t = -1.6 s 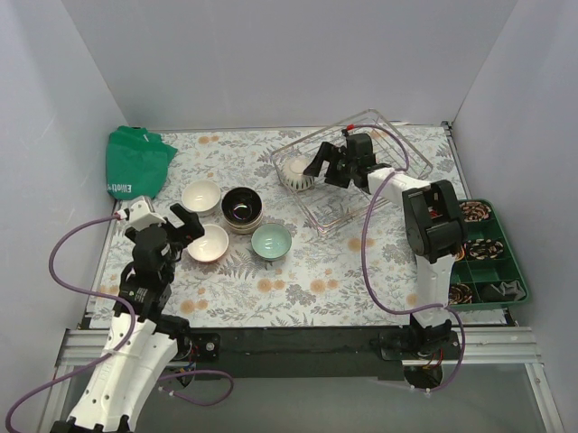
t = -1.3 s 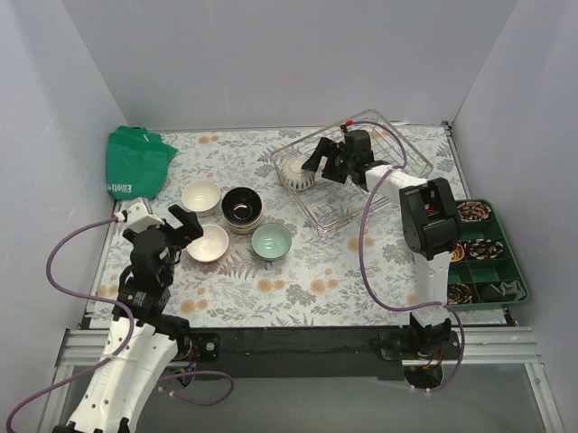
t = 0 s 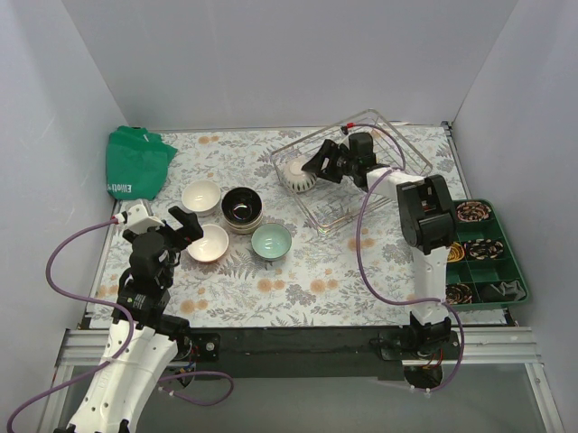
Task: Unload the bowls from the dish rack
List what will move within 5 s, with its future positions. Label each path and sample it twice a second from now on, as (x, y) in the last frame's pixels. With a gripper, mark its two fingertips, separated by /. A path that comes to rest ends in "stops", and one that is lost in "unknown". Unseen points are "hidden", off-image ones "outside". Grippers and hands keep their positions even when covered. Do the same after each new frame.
cream bowl with striped exterior: (299, 173) (308, 178) (315, 183) (319, 187) (318, 187) (317, 191) (312, 199) (299, 202) (292, 207) (282, 207) (268, 196)
robot's left gripper: (163, 227)/(193, 212) (163, 227)/(194, 212) (165, 226)/(195, 212) (168, 225)/(198, 212) (174, 226)/(204, 214) (201, 216)/(229, 206) (231, 196)/(255, 185) (255, 204)/(279, 194) (265, 214)/(283, 207) (274, 217)/(275, 216) (256, 203)/(258, 203)
robot's right gripper: (303, 167)/(316, 174) (310, 167)/(324, 168) (318, 176)/(333, 170) (310, 191)/(324, 176) (314, 198)/(325, 180) (310, 207)/(316, 188) (303, 209)/(306, 195) (292, 221)/(286, 212) (288, 225)/(281, 217) (285, 230)/(276, 223) (285, 230)/(277, 219)

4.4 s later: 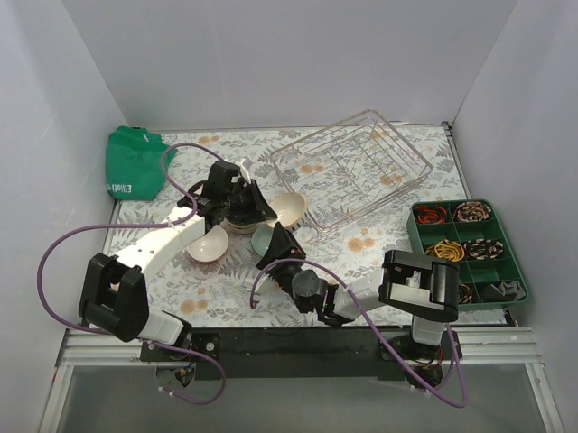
cream bowl with striped exterior: (286, 210) (272, 199) (254, 194) (233, 217) (234, 247) (240, 268) (242, 273) stops
robot's left gripper: (275, 216)/(277, 215) (266, 211)/(268, 210) (237, 195)/(239, 194) (210, 222)/(213, 221) (217, 252)/(219, 251) (225, 276)/(228, 275) (217, 275)/(233, 265) (193, 220)/(223, 205) (131, 223)/(162, 207) (107, 247)/(133, 233) (115, 248)/(142, 234)
robot's right gripper: (285, 229)/(276, 222) (281, 229)/(274, 222) (288, 232)/(292, 212) (289, 232)/(306, 204) (311, 215)/(335, 194) (326, 209)/(353, 192) (330, 204)/(359, 189) (357, 190)/(389, 185) (420, 186)/(457, 194) (432, 214)/(471, 220) (429, 218)/(468, 224)

